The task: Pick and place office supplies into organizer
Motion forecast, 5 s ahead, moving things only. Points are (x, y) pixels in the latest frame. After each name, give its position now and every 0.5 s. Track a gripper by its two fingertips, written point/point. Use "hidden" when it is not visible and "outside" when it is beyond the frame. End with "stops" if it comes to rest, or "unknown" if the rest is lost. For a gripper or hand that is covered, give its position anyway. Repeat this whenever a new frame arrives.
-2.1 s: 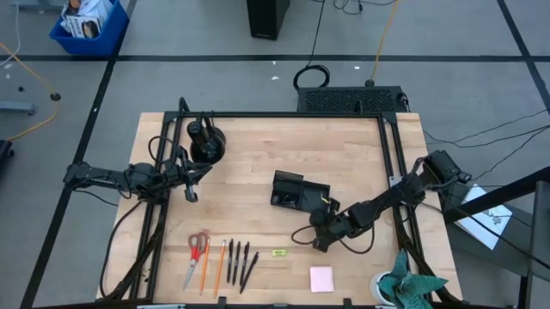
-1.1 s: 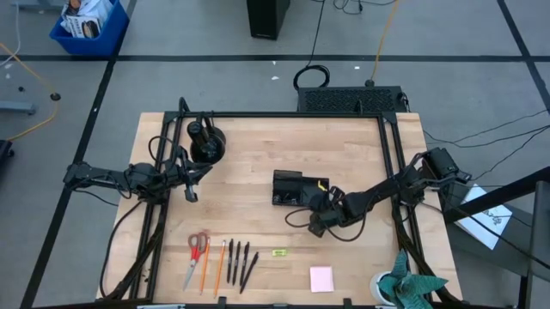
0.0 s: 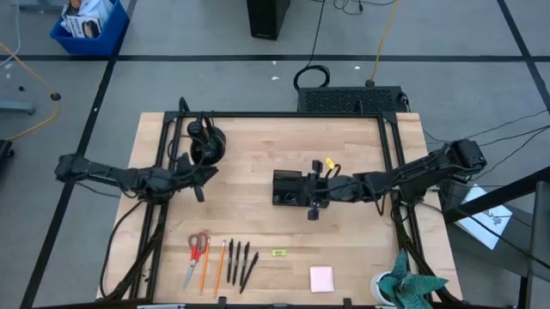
orange pencil: (219, 269) (219, 269) (219, 269) (219, 269) (219, 269) (219, 269) (219, 269) (218, 267) (218, 257) (244, 227) (270, 198)
robot's left gripper: (218, 168)/(219, 170) (222, 209)/(222, 211) (212, 254)/(214, 257) (221, 248)/(223, 249) (223, 245)/(225, 246) (219, 249)/(229, 255) (217, 246)/(226, 251) (223, 249)/(226, 251) (231, 240)/(231, 240) (248, 215)/(248, 216) (281, 198)/(281, 199)
robot's right gripper: (289, 193)/(290, 183) (299, 187)/(299, 177) stops

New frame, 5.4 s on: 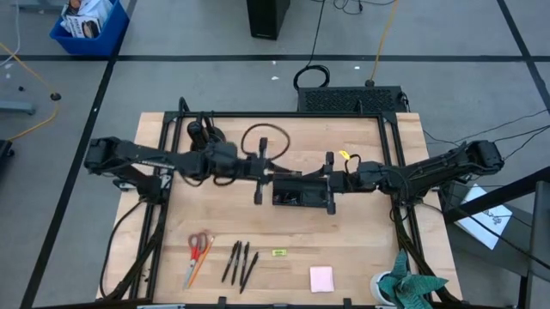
robot's left gripper: (292, 172)/(292, 172) (300, 167)/(300, 167) (301, 165)/(301, 166) (304, 170)/(304, 170) (304, 171)/(304, 172) (303, 166)/(304, 174) (256, 172)/(261, 182) (218, 221)/(225, 229) (213, 233)/(219, 240) (211, 236)/(217, 244) (209, 240)/(215, 247)
robot's right gripper: (301, 188)/(300, 177) (317, 185)/(317, 180) (322, 189)/(322, 189) stops

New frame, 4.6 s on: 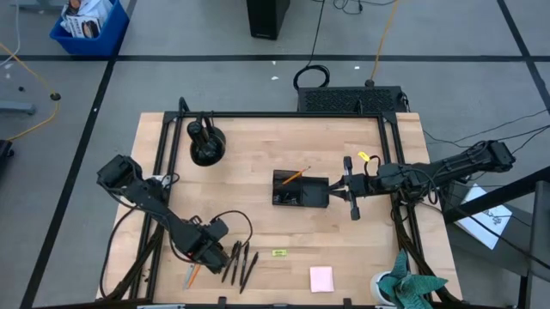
orange pencil: (200, 263) (200, 263) (200, 263) hidden (229, 233) (262, 198) (283, 177) (290, 173) (294, 173) stops
robot's left gripper: (211, 237)/(217, 245) (209, 240)/(215, 247) (203, 248)/(209, 255) (211, 252)/(212, 252) (240, 233)/(240, 234) (269, 192)/(269, 192) (288, 172)/(288, 173) (298, 169)/(298, 169) stops

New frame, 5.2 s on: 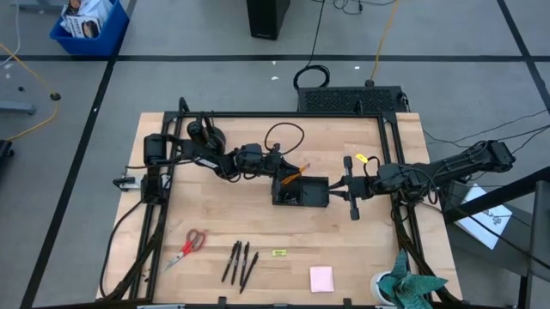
black pen: (230, 262) (230, 262) (230, 262) (230, 262) (230, 262) (232, 262) (234, 262) (239, 255) (279, 213) (295, 188) (301, 175)
robot's left gripper: (299, 171)/(299, 173) (298, 170)/(298, 177) (270, 178)/(272, 189) (241, 231)/(245, 240) (232, 247)/(236, 255) (229, 245)/(233, 254) (230, 250)/(231, 252) (238, 239)/(238, 240) (277, 208)/(277, 209) (302, 180)/(302, 181) (307, 177)/(307, 178)

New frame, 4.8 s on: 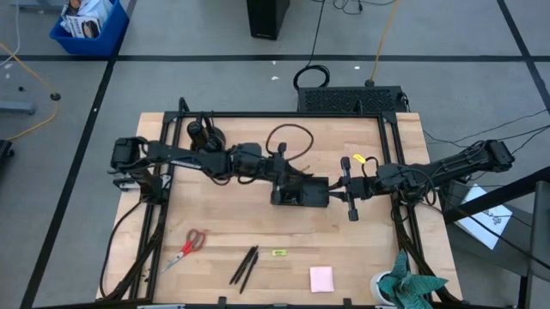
black pen: (302, 177) (300, 173) (299, 169) (298, 169) (297, 172) (291, 173) (288, 174) stops
robot's left gripper: (307, 177)/(307, 178) (307, 173)/(307, 175) (304, 163)/(303, 164) (303, 178)/(303, 178) (302, 173)/(302, 174) (294, 172)/(295, 173) (292, 173)/(293, 174) (292, 170)/(293, 176) (262, 182)/(264, 190) (245, 234)/(248, 241) (248, 250)/(251, 256)

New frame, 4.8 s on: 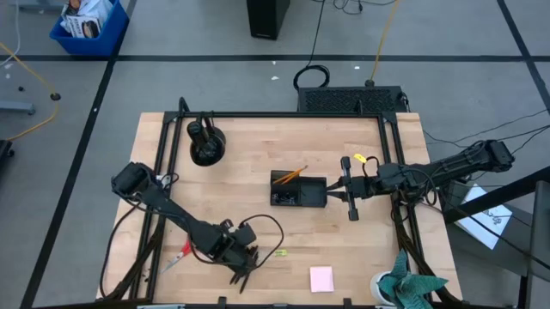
black pen: (242, 265) (242, 265) (242, 265) (245, 261) (250, 248) (277, 197) (293, 168) (289, 168) (288, 173) (288, 177) (287, 178)
robot's left gripper: (246, 244)/(249, 250) (246, 253)/(249, 259) (243, 253)/(246, 260) (243, 257)/(243, 257) (250, 228)/(250, 229) (283, 177)/(284, 178) (297, 168)/(297, 168) (295, 171)/(295, 172) (295, 176)/(295, 177) (294, 173)/(295, 180) (277, 189)/(278, 198)

